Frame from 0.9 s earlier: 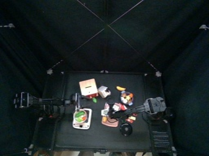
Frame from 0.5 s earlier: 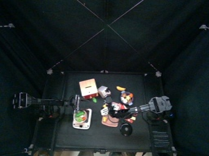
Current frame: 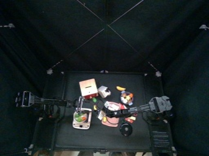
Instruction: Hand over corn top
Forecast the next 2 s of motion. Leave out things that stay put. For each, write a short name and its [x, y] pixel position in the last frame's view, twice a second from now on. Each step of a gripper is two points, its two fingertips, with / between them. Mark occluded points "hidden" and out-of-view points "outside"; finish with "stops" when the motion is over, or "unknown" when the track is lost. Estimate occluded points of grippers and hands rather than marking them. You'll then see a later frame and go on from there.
robot's right gripper: [93, 111]/[96, 105] [93, 107]/[97, 103] [91, 105]/[95, 102] stops

